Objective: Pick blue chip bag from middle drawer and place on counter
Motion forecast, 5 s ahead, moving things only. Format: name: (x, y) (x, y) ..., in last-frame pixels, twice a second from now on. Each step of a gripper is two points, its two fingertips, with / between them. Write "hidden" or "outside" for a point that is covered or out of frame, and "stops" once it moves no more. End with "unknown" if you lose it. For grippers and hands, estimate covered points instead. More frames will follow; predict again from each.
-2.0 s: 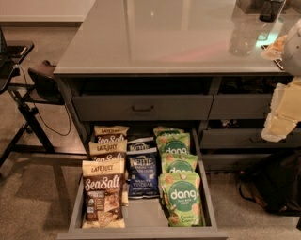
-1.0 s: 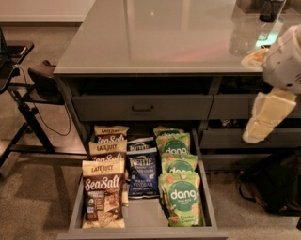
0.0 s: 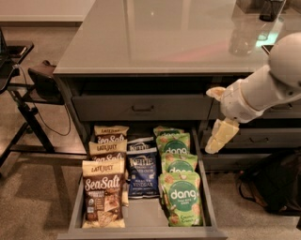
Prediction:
robot gripper with tan fingers: (207, 93)/(209, 151) (200, 103)/(202, 155) (197, 113)/(197, 157) (187, 115)/(191, 158) (178, 118)/(185, 159) (168, 122)/(178, 161) (159, 126)/(171, 163) (160, 126)/(170, 164) (160, 127)/(168, 165) (159, 131)/(166, 168) (156, 133)/(161, 170)

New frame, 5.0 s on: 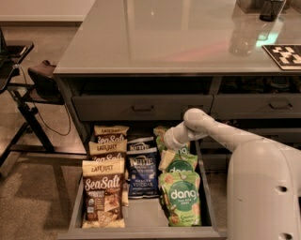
second blue Kettle chip bag: (142, 160) (142, 160) (142, 160) (142, 160) (142, 160) (142, 160) (142, 160) (142, 162) (142, 165) (142, 166) (142, 168)
robot gripper with tan fingers: (156, 133)/(161, 170) (154, 135)/(160, 171) (150, 138)/(157, 174) (145, 141)/(154, 177) (142, 142)/(151, 178) (145, 143)/(152, 178) (145, 147)/(151, 181) (145, 151)/(150, 181) (144, 154)/(148, 181) (145, 156)/(147, 179) (145, 159)/(145, 175)

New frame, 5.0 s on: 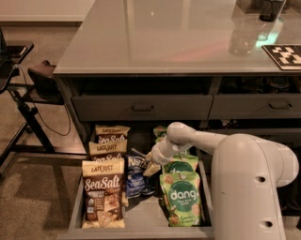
blue Kettle chip bag: (140, 175) (140, 175) (140, 175) (139, 176) (141, 181) stops
robot gripper with tan fingers: (145, 159)/(145, 175) (145, 159)/(145, 175) (145, 159)/(145, 175) (145, 158)/(145, 176) (143, 150)/(148, 183) (144, 149)/(150, 188) (143, 151)/(149, 191) (144, 155)/(147, 191) (146, 159)/(146, 191) (146, 162)/(144, 185) (146, 165)/(144, 179)

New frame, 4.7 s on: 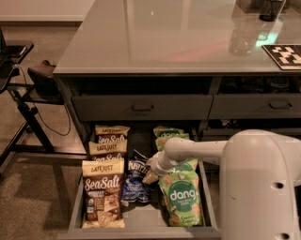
blue Kettle chip bag: (138, 181) (139, 181) (140, 181) (140, 181) (139, 184) (139, 187) stops
robot gripper with tan fingers: (146, 164)/(144, 182) (146, 165)/(144, 177) (146, 165)/(144, 175) (146, 165)/(144, 175) (145, 164)/(144, 179) (145, 159)/(143, 187) (143, 156)/(140, 197) (141, 157)/(138, 203) (142, 160)/(139, 204) (143, 163)/(139, 198) (140, 170)/(135, 188)

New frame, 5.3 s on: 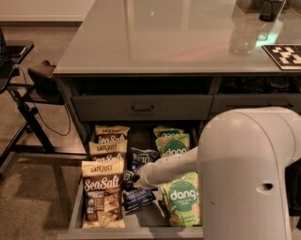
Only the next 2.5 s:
blue Kettle chip bag: (138, 189) (138, 186) (134, 182) (131, 177) stops
robot gripper with tan fingers: (137, 173)/(134, 186) (137, 171)/(135, 181) (133, 168)/(132, 177) (132, 162)/(130, 171) (131, 164)/(129, 173) (129, 164)/(128, 173)

